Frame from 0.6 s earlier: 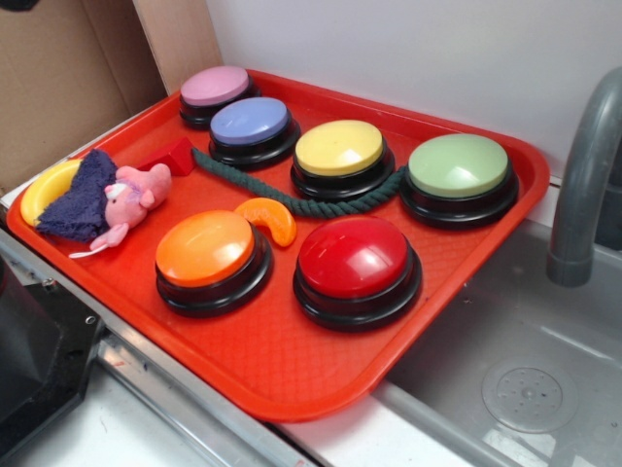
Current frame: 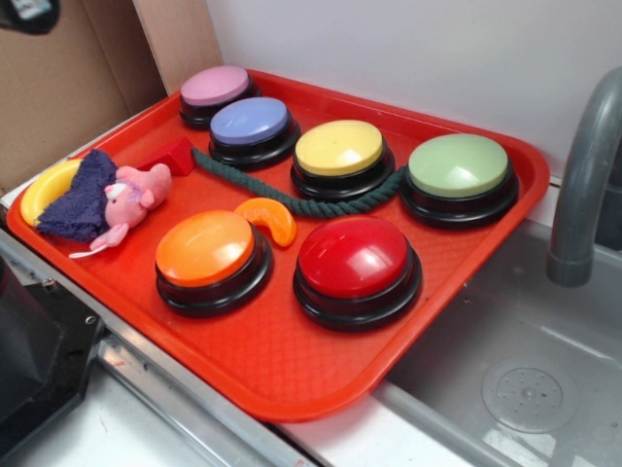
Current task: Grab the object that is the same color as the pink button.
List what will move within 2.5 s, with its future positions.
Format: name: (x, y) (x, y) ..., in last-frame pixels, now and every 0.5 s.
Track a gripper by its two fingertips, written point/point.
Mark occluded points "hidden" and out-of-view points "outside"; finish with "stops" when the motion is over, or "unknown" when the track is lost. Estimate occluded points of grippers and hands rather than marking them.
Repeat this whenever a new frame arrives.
pink plush bunny: (131, 202) (131, 202) (131, 203) (130, 204) (127, 204) (127, 165)
robot's right gripper: outside/(41, 19) (27, 61)/(89, 62) (82, 140)/(143, 137) (113, 191)/(172, 191) (127, 203)/(174, 201) (133, 166)/(174, 165)

